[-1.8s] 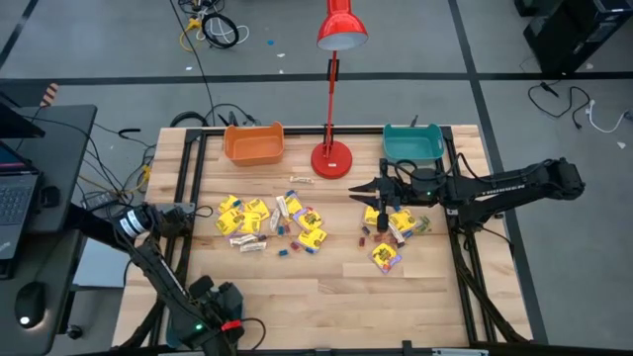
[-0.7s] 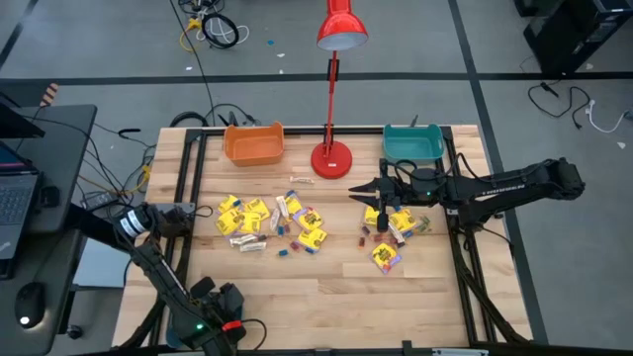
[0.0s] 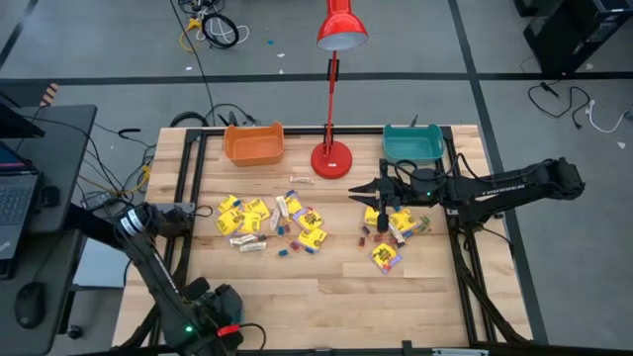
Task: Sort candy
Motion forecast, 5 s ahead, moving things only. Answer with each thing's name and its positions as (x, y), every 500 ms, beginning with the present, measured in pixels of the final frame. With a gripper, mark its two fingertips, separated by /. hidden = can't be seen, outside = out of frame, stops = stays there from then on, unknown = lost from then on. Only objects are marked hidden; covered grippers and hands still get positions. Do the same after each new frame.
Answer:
robot's left gripper: (222, 307)/(225, 310) (249, 288)/(250, 292) (268, 244)/(269, 248) (263, 213)/(264, 217) (255, 203)/(257, 207) (244, 187)/(246, 190) (241, 183)/(242, 186) stops
robot's right gripper: (349, 196)/(349, 192) (349, 197)/(349, 193) (343, 193)/(343, 189) (316, 187)/(317, 183) (295, 184)/(296, 180) (299, 169)/(300, 165) (306, 180)/(308, 173) (309, 181)/(311, 175) (310, 180)/(312, 174) (309, 188)/(311, 182) (308, 186)/(310, 181)

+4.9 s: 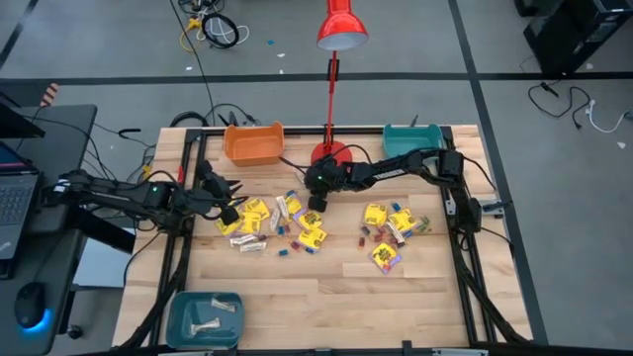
white candy stick: (302, 179) (302, 179) (302, 179) (302, 178) (302, 176) (299, 175) (289, 176) (277, 196) (273, 198) stops
robot's left gripper: (241, 181)/(242, 185) (241, 181)/(242, 185) (241, 181)/(242, 185) (240, 181)/(242, 185) (240, 181)/(242, 184) (240, 181)/(242, 184) (249, 193)/(251, 197) (253, 199)/(254, 203) (252, 193)/(255, 203) (262, 192)/(264, 202) (263, 196)/(263, 198)
robot's right gripper: (308, 187)/(310, 181) (309, 183)/(309, 183) (311, 184)/(311, 183) (304, 182)/(307, 173) (303, 186)/(306, 179) (304, 183)/(305, 182) (298, 187)/(298, 187) (286, 194)/(286, 194) (283, 196)/(283, 196) stops

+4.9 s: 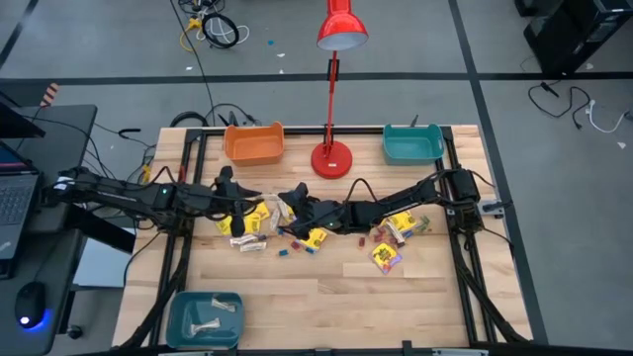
white candy stick: (270, 197) (269, 196) (258, 230) (242, 279) (220, 324) (214, 320) hidden (215, 314) stops
robot's left gripper: (262, 194)/(264, 199) (263, 195)/(263, 195) (255, 217)/(255, 217) (231, 277)/(231, 277) (214, 324)/(214, 324) (216, 307)/(216, 307) (219, 311)/(219, 311) (216, 310)/(216, 310) (216, 309)/(216, 311) (212, 308)/(214, 315) (208, 313)/(211, 324)
robot's right gripper: (280, 195)/(280, 195) (281, 192)/(280, 190) (296, 185)/(296, 182) (317, 191)/(318, 188) (319, 201)/(319, 197) stops

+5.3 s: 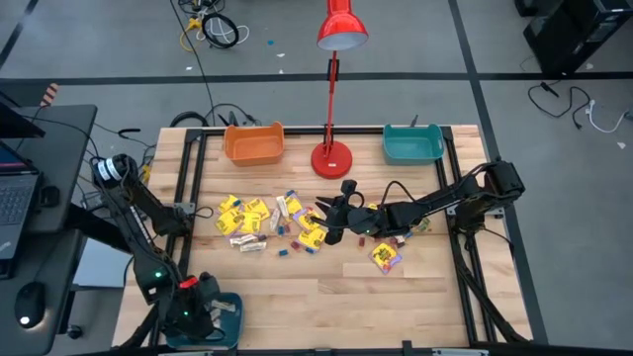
robot's left gripper: (206, 315)/(210, 327) (206, 327)/(209, 338) (203, 339)/(204, 339) (203, 329)/(203, 329) (203, 331)/(203, 331) (196, 327)/(196, 327) (203, 316)/(203, 316) (231, 254)/(231, 254) (249, 231)/(249, 231) (248, 199)/(248, 199) (242, 193)/(242, 193)
robot's right gripper: (316, 202)/(317, 199) (316, 202)/(317, 199) (316, 202)/(317, 199) (316, 202)/(317, 199) (316, 202)/(317, 199) (316, 202)/(317, 198) (316, 201)/(317, 197) (304, 198)/(304, 198) (300, 192)/(300, 192) (293, 192)/(293, 192) (275, 198)/(275, 198)

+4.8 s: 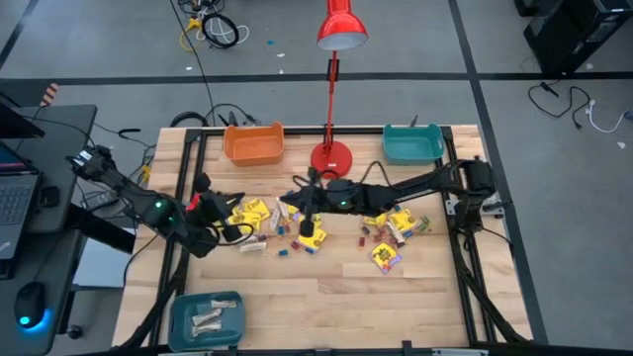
white candy stick: (282, 206) (282, 206) (282, 206) (282, 206) (282, 206) hidden hidden hidden (263, 234) stops
robot's left gripper: (245, 193)/(245, 193) (235, 189)/(235, 189) (236, 192)/(236, 192) (237, 193)/(237, 193) (237, 191)/(237, 191) (237, 191)/(237, 191) (237, 192)/(237, 193) (243, 209)/(243, 210) (253, 227)/(254, 236) (254, 228)/(255, 238) (255, 233)/(255, 234)
robot's right gripper: (279, 199)/(279, 199) (278, 196)/(278, 196) (277, 213)/(279, 208) (280, 211)/(284, 201) (281, 213)/(285, 202) (283, 216)/(287, 207) (284, 214)/(284, 212) (275, 217)/(275, 217) (272, 236)/(272, 236) stops

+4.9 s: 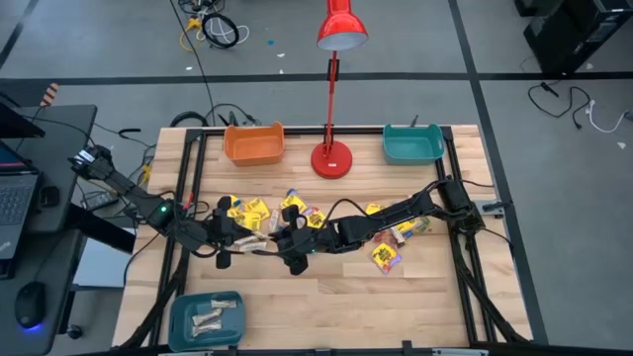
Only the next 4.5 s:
white candy stick: (261, 236) (260, 238) (230, 274) (210, 312) (209, 319) (215, 320) (221, 322) (225, 324) stops
robot's left gripper: (255, 233)/(255, 234) (254, 237)/(254, 237) (226, 280)/(226, 280) (195, 320)/(195, 320) (198, 325)/(198, 325) (206, 313)/(206, 313) (209, 316)/(210, 318) (212, 315)/(213, 319) (228, 303)/(228, 308) (243, 276)/(243, 281)
robot's right gripper: (270, 238)/(270, 237) (278, 238)/(277, 230) (303, 220)/(303, 213) (312, 209)/(312, 201) (311, 208)/(312, 201) (311, 208)/(312, 201) (311, 208)/(312, 200) (311, 208)/(312, 200) (304, 217)/(304, 209) (279, 234)/(278, 225)

